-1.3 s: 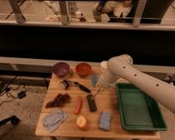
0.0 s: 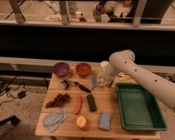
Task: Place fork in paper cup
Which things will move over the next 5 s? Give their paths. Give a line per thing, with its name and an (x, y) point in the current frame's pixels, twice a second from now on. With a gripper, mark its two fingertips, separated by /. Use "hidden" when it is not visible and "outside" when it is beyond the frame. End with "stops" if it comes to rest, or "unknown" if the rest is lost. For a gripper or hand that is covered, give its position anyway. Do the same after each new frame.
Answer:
pale fork: (97, 85) (100, 80) (104, 74) (104, 74) (101, 71) (100, 68) (99, 66) (100, 64) stops
robot's right gripper: (99, 82)/(98, 81) (100, 75)/(99, 74) (103, 73)/(102, 73) (103, 73)/(102, 72) (100, 70)/(100, 69) (99, 66)/(99, 65) (101, 65)/(101, 64) (101, 63)/(100, 62) (103, 62)/(102, 61) (100, 64)/(100, 63) (100, 63)/(99, 62)

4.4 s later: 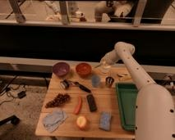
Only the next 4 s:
robot's right gripper: (101, 64)/(101, 63) (100, 63)/(99, 62) (101, 63)/(101, 62) (102, 64)/(102, 63) (101, 63)/(101, 62) (102, 63)/(101, 62) (102, 64)/(100, 61) (104, 68)/(99, 57) (105, 69)/(98, 56)

